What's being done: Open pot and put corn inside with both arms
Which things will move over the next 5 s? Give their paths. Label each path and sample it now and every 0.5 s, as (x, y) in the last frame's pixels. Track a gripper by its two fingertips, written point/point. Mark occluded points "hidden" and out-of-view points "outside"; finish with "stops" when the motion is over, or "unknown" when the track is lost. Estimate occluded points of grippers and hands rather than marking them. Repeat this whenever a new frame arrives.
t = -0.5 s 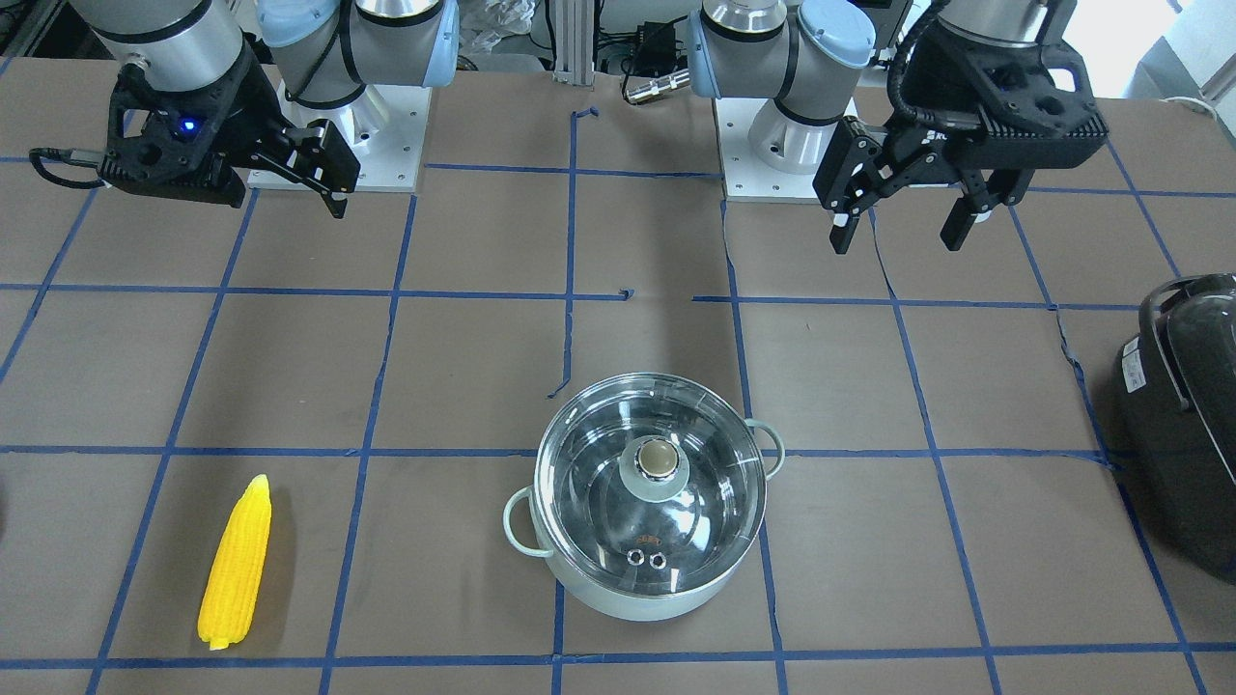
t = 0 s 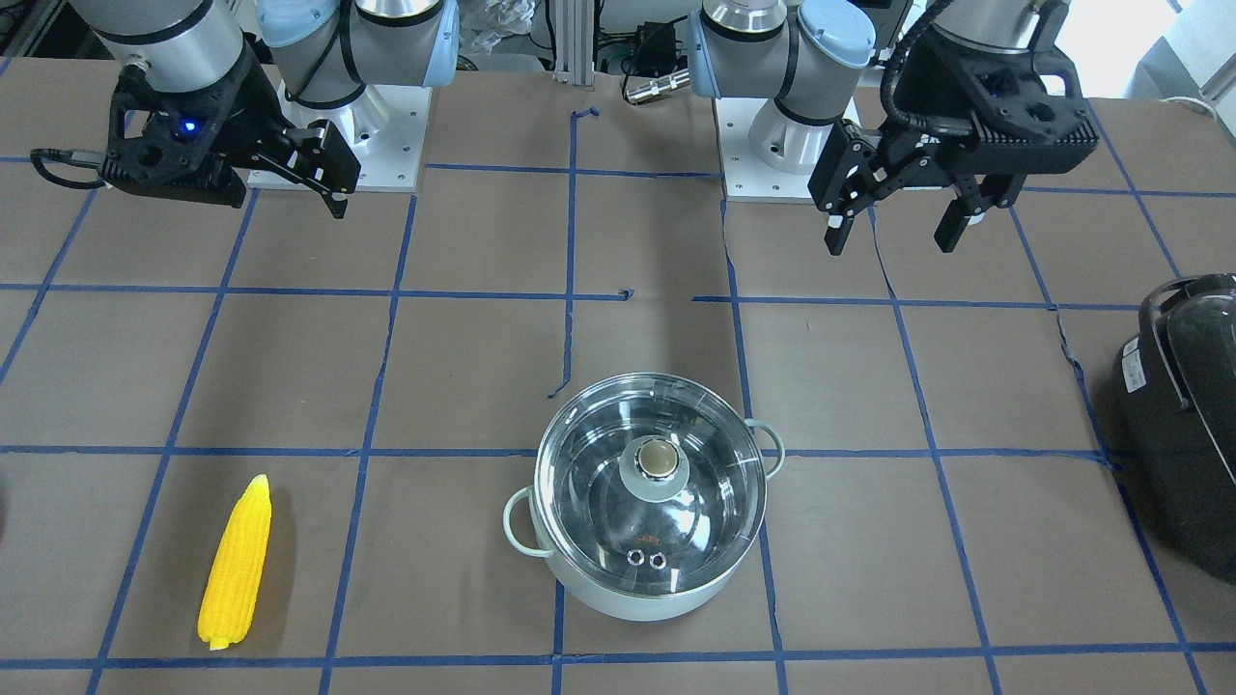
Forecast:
yellow corn cob: (236, 562) (236, 562) (236, 562) (236, 562) (236, 562) (236, 562) (236, 562) (236, 562) (227, 567) (214, 575) (294, 547)
glass pot lid: (651, 479) (651, 479) (651, 479) (651, 479) (651, 479) (653, 479) (674, 479) (695, 479) (815, 480) (991, 481) (948, 481)
robot's left gripper: (936, 248)/(836, 250) (931, 258)/(831, 259) (821, 341)/(727, 347) (721, 396)/(631, 400) (705, 449)/(619, 453) (693, 458)/(617, 462) (682, 466)/(622, 470) (684, 456)/(636, 458) (906, 453)/(859, 458) (1020, 470)/(981, 471) (971, 474)/(936, 474)
robot's right gripper: (339, 210)/(246, 201) (338, 210)/(245, 201) (340, 210)/(247, 201) (331, 202)/(235, 192) (302, 280)/(208, 268) (276, 446)/(186, 436) (261, 539)/(178, 530) (268, 555)/(190, 547) (274, 557)/(204, 549) (247, 567)/(211, 563) (309, 545)/(269, 540)

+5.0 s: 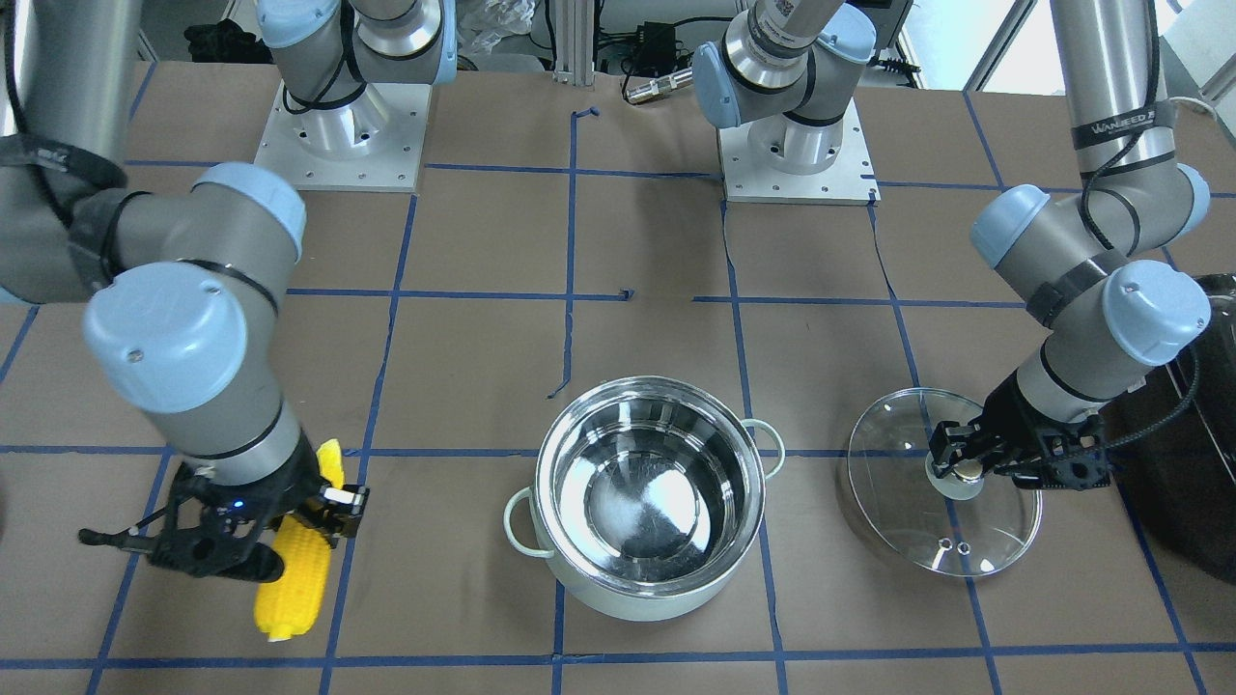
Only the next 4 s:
yellow corn cob: (301, 544) (410, 525) (519, 506) (628, 486) (638, 489) stops
robot's left gripper: (970, 474)/(935, 474) (967, 474)/(930, 474) (993, 467)/(930, 469) (998, 408)/(925, 415) (929, 337)/(847, 344) (893, 268)/(812, 278) (876, 250)/(795, 262) (884, 229)/(800, 244) (896, 231)/(805, 244)
robot's right gripper: (330, 537)/(291, 532) (547, 458)/(517, 451) (625, 449)/(598, 443) (652, 452)/(626, 447) (681, 453)/(623, 442) (685, 445)/(603, 432) (541, 423)/(449, 407) (391, 346)/(294, 330) (323, 289)/(223, 276)

